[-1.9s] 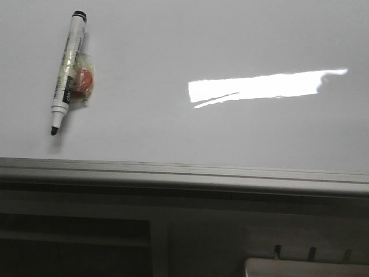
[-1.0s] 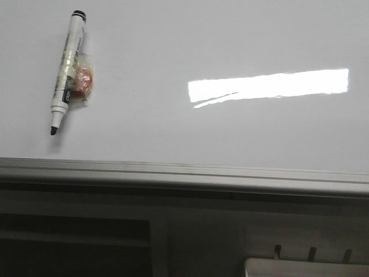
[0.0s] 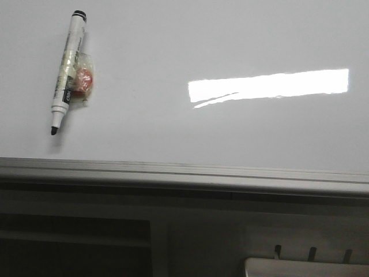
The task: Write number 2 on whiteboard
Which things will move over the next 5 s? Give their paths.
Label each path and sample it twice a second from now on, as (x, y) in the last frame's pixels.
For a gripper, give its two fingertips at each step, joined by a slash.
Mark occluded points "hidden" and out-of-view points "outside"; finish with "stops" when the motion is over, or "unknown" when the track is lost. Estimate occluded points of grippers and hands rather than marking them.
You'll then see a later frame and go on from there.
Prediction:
white marker with taped red magnet: (68, 73) (68, 73) (68, 73) (68, 73) (68, 73) (76, 74) (90, 77) (104, 80) (113, 80) (119, 78) (119, 83)
left gripper: outside outside outside outside outside outside outside (103, 129)/(84, 110) (101, 130)/(85, 105) (98, 132)/(85, 97) (98, 133)/(87, 95)
right gripper: outside outside outside outside outside outside outside (340, 51)/(329, 12) (278, 64)/(274, 28) (174, 87)/(183, 55) (143, 90)/(146, 66)

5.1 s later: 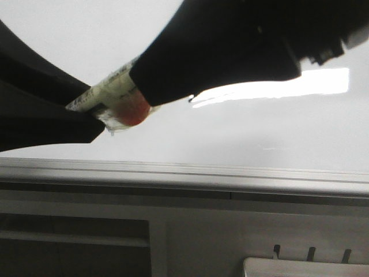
white marker with taped red magnet: (119, 84) (114, 96) (199, 6) (205, 30) (214, 59) (250, 53) (223, 85) (197, 97) (240, 92) (281, 87) (215, 47)
left gripper: (99, 133)/(88, 95) (95, 143)/(90, 99) outside outside outside outside outside outside outside outside outside
right gripper: (141, 89)/(141, 67) (137, 102)/(137, 78) (222, 10)/(218, 0) (225, 31)/(223, 22) (226, 58)/(227, 44) (265, 49)/(265, 35) (238, 81)/(237, 67) (210, 91)/(210, 78) (256, 87)/(254, 73) (300, 83)/(298, 68) (238, 40)/(235, 21)

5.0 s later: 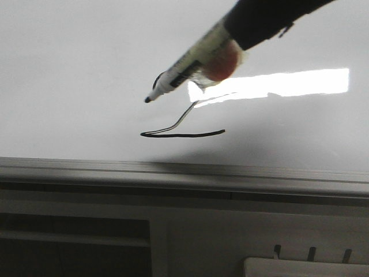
white marker with taped red magnet: (211, 45) (140, 56) (123, 53) (109, 22) (60, 90) (56, 88) (59, 76) stops
left gripper: outside (118, 99)/(102, 52) (112, 107)/(93, 68) (102, 91)/(77, 66) (69, 129)/(48, 76) (69, 120)/(51, 62) (74, 110)/(61, 57) (81, 94)/(61, 49) (20, 2)/(6, 0) outside outside
right gripper: (234, 38)/(231, 18) (165, 47)/(161, 25) (149, 43)/(144, 20) outside outside outside outside outside outside outside outside

